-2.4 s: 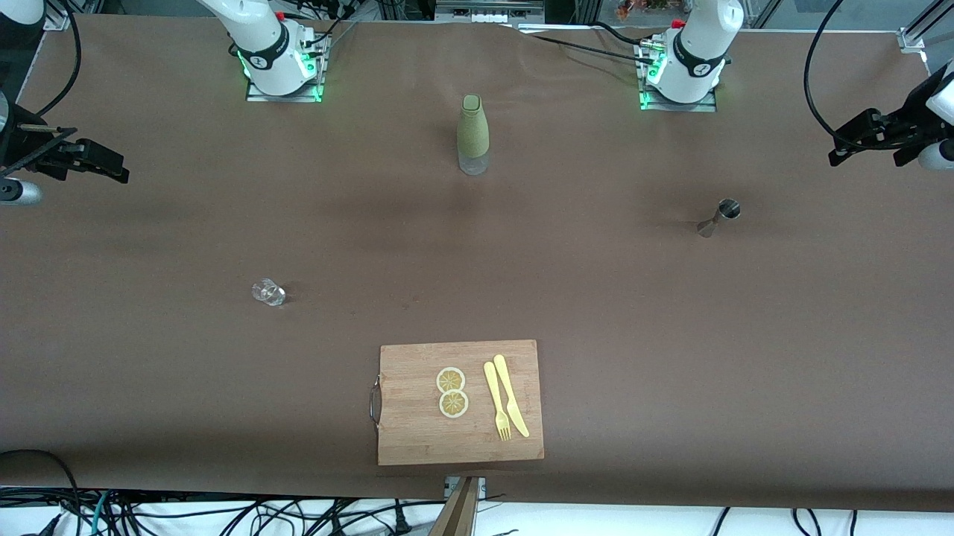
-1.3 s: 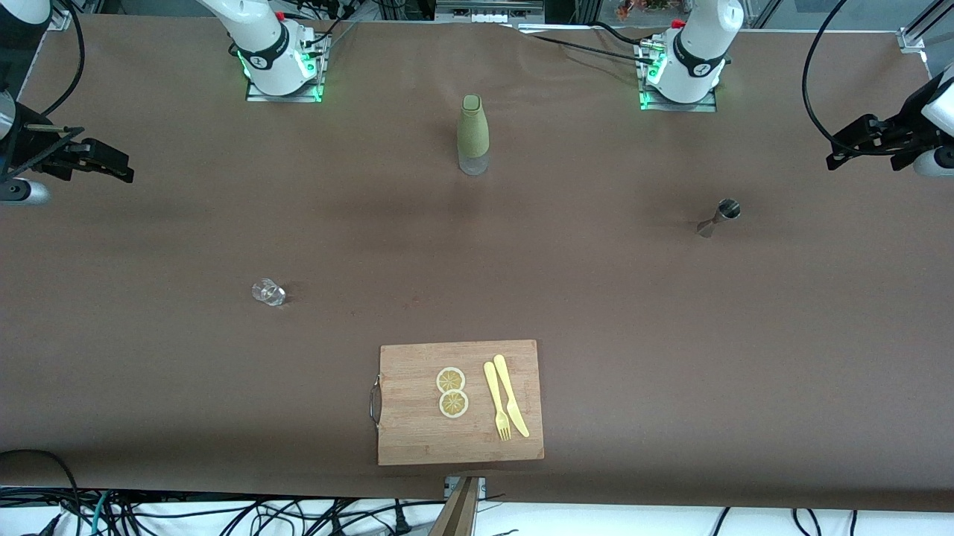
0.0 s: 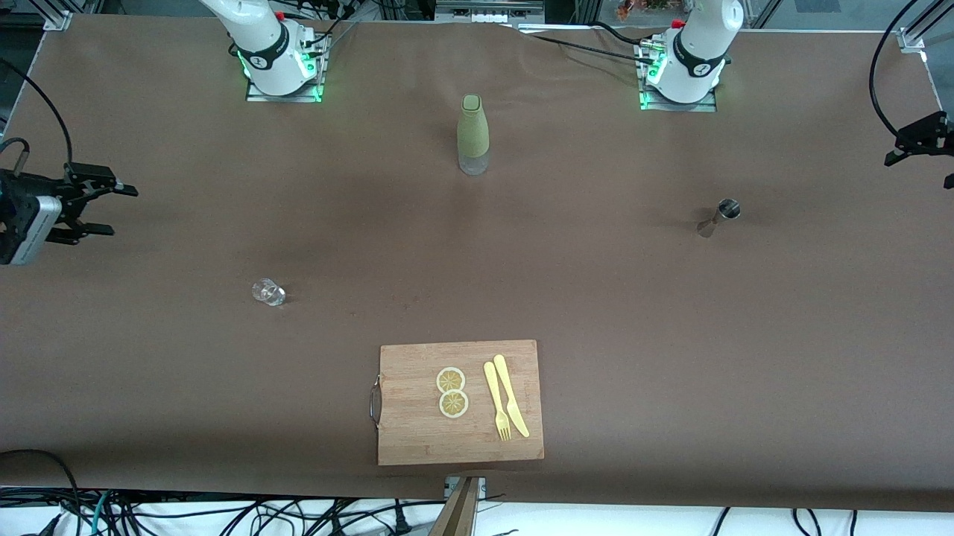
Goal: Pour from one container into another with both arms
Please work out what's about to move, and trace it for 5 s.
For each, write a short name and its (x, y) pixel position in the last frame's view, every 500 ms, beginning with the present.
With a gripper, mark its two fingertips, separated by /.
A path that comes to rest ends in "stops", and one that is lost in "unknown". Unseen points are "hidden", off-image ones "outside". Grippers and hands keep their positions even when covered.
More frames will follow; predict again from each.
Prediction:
small clear glass: (268, 293) (268, 293) (268, 293) (268, 293) (268, 293) (268, 293) (269, 293) (271, 292) (268, 298) (262, 309) (273, 324)
robot's left gripper: (888, 161)/(943, 181) (884, 182)/(919, 216) (851, 189)/(868, 229) (788, 204)/(796, 243) (745, 209)/(752, 244) (728, 207)/(733, 243) (714, 210)/(717, 245) (708, 209)/(710, 242) (708, 207)/(710, 238) (709, 209)/(710, 235) (710, 208)/(711, 229)
robot's right gripper: (113, 229)/(135, 193) (171, 262)/(176, 221) (211, 294)/(212, 253) (240, 306)/(241, 267) (271, 314)/(270, 276) (281, 310)/(279, 276) (285, 302)/(284, 283) (286, 300)/(285, 281) (287, 306)/(285, 286) (276, 317)/(276, 296) (291, 337)/(293, 316)

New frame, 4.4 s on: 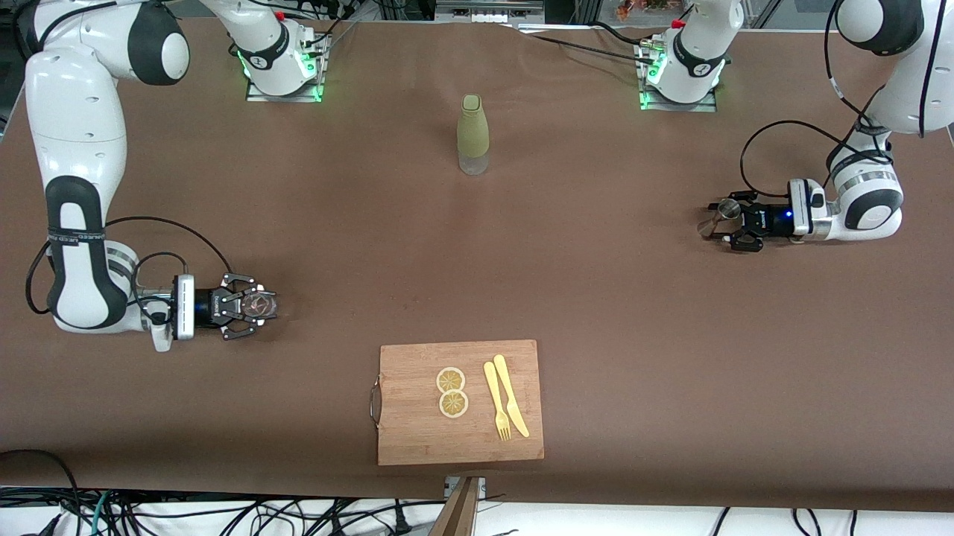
small clear glass: (259, 305) (270, 321) (275, 330) (276, 335) (277, 340) (274, 342) (276, 340) (287, 331) (325, 313) (366, 293) (402, 282)
metal jigger: (718, 217) (718, 217) (718, 217) (718, 215) (718, 214) (717, 214) (721, 227) (666, 260) (613, 276) (560, 289) (520, 293)
robot's left gripper: (709, 209)/(711, 236) (709, 208)/(710, 231) (710, 208)/(711, 228) (710, 208)/(711, 227) (709, 213)/(710, 221) (710, 213)/(710, 221) (713, 227)/(714, 235) (657, 262)/(658, 270) (589, 285)/(591, 295) (540, 292)/(543, 301) (512, 295)/(517, 303)
robot's right gripper: (277, 315)/(277, 294) (287, 332)/(288, 310) (294, 347)/(297, 325) (293, 352)/(296, 330) (294, 351)/(297, 329) (292, 353)/(296, 331) (296, 352)/(299, 329) (307, 347)/(312, 321) (358, 318)/(363, 292) (396, 301)/(401, 277) (408, 296)/(413, 272)

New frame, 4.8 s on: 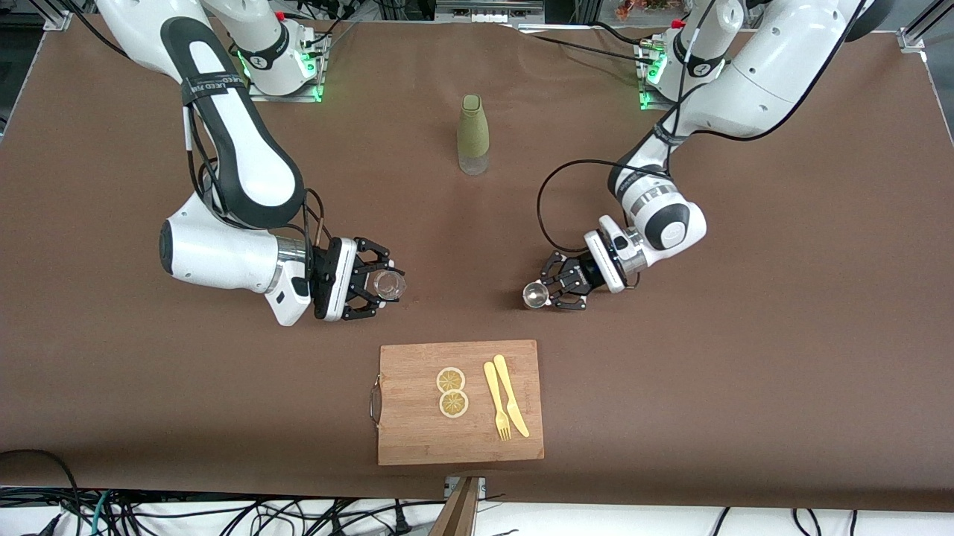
small clear glass: (388, 283) (416, 280) (441, 277) (446, 271) (448, 271) (450, 271) (451, 271) (453, 271) stops
metal jigger: (534, 296) (506, 289) (482, 282) (479, 280) (473, 279) (469, 278) stops
robot's left gripper: (527, 297)/(531, 305) (500, 294)/(505, 302) (474, 282)/(479, 290) (474, 282)/(479, 290) (467, 280)/(472, 288) (465, 280)/(470, 287) stops
robot's right gripper: (397, 299)/(403, 275) (430, 294)/(434, 271) (450, 290)/(452, 266) (447, 288)/(448, 265) (447, 285)/(446, 263) (441, 288)/(440, 266) (444, 288)/(442, 266) (442, 294)/(439, 273) (440, 296)/(436, 275) stops

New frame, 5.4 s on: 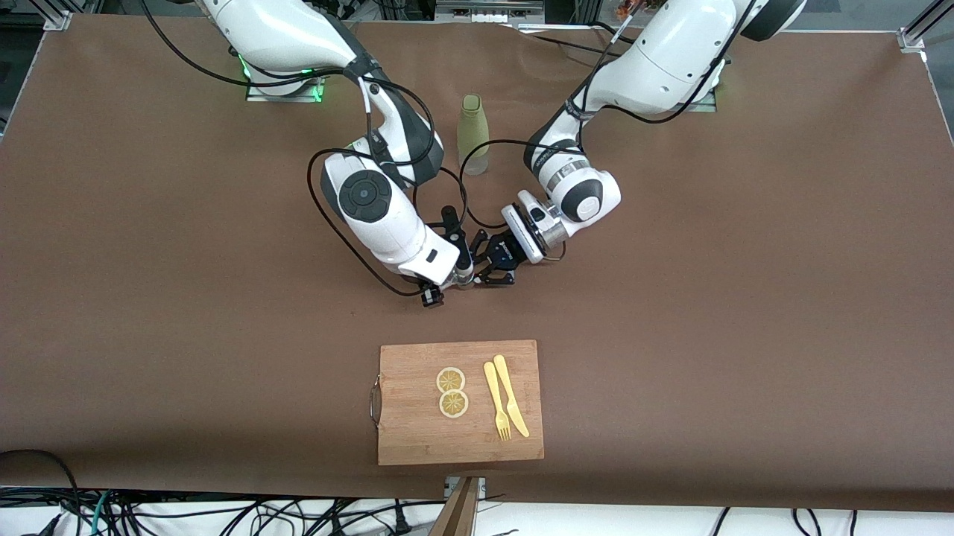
small clear glass: (461, 271) (461, 270) (462, 270) (458, 272) (439, 283) (391, 294) (333, 293) (295, 283) (277, 279) stops
metal jigger: (464, 274) (464, 274) (464, 274) (464, 275) (477, 288) (512, 303) (558, 302) (611, 279) (665, 251) (704, 231) (710, 225)
robot's left gripper: (458, 277)/(463, 285) (458, 277)/(463, 285) (458, 278)/(463, 285) (459, 279)/(463, 286) (468, 287)/(474, 295) (502, 306)/(508, 313) (551, 304)/(556, 313) (600, 283)/(602, 292) (661, 239)/(661, 248) (701, 227)/(700, 236) (709, 219)/(707, 227)
robot's right gripper: (438, 299)/(433, 279) (440, 299)/(434, 279) (438, 301)/(432, 281) (442, 297)/(439, 276) (434, 302)/(434, 280) (394, 311)/(398, 289) (347, 308)/(349, 285) (304, 293)/(302, 271) (301, 283)/(299, 264) (288, 299)/(288, 279) (289, 305)/(289, 274)

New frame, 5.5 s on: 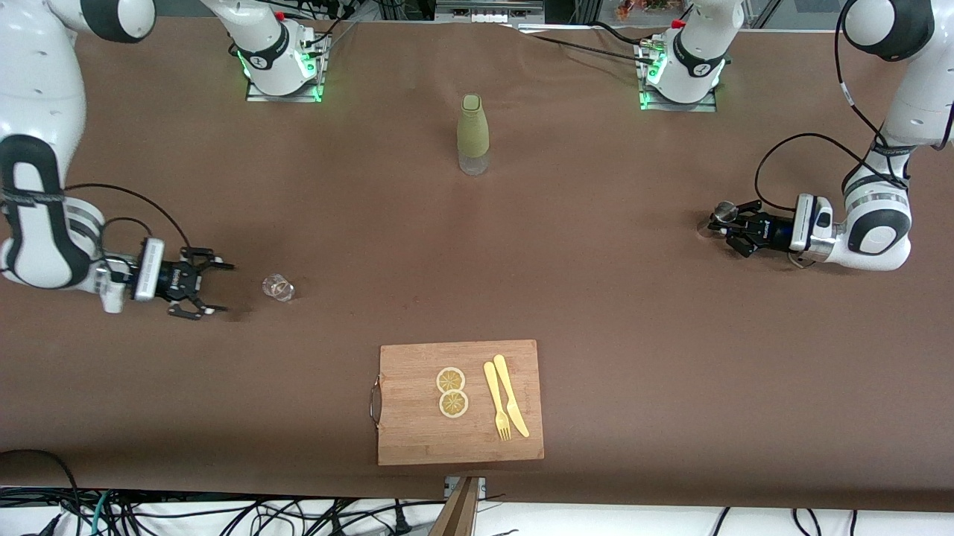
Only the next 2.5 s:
robot's left gripper: (710, 218)/(708, 226) (726, 206)/(721, 235) (784, 198)/(778, 237) (845, 174)/(848, 218) (856, 152)/(885, 185) (830, 140)/(884, 144)
robot's right gripper: (223, 306)/(230, 268) (150, 282)/(163, 242) (143, 269)/(164, 237) (108, 262)/(144, 238) (58, 227)/(110, 211) (41, 175)/(100, 174)

